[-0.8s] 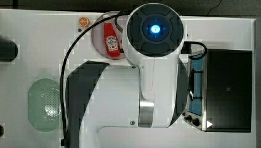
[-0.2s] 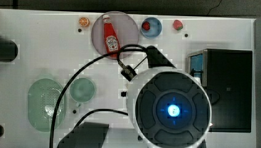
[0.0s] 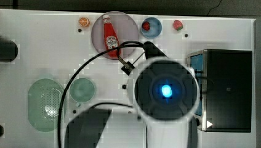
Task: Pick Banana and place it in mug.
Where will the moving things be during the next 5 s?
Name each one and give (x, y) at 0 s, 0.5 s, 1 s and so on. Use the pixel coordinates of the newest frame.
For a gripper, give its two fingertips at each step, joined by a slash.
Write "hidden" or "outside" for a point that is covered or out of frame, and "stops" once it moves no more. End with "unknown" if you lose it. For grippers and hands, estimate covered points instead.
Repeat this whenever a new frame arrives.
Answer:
yellow peeled banana: hidden hidden hidden (133, 88) (133, 87) (134, 87) (134, 85) hidden hidden (97, 95) (84, 93)
gripper: (154, 93)/(133, 73) (148, 94)/(129, 86) (150, 90)/(132, 88) (146, 90)/(129, 93) (144, 91)/(129, 95) (143, 89)/(135, 90) (146, 90)/(137, 92) (146, 90)/(135, 92) (124, 87)/(114, 88) (93, 103)/(83, 104) (79, 90)/(71, 90)

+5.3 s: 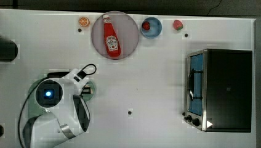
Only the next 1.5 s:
gripper: (83, 91)/(73, 92) (91, 96)/(74, 95) (94, 95)/(74, 93) (131, 84)/(106, 75)

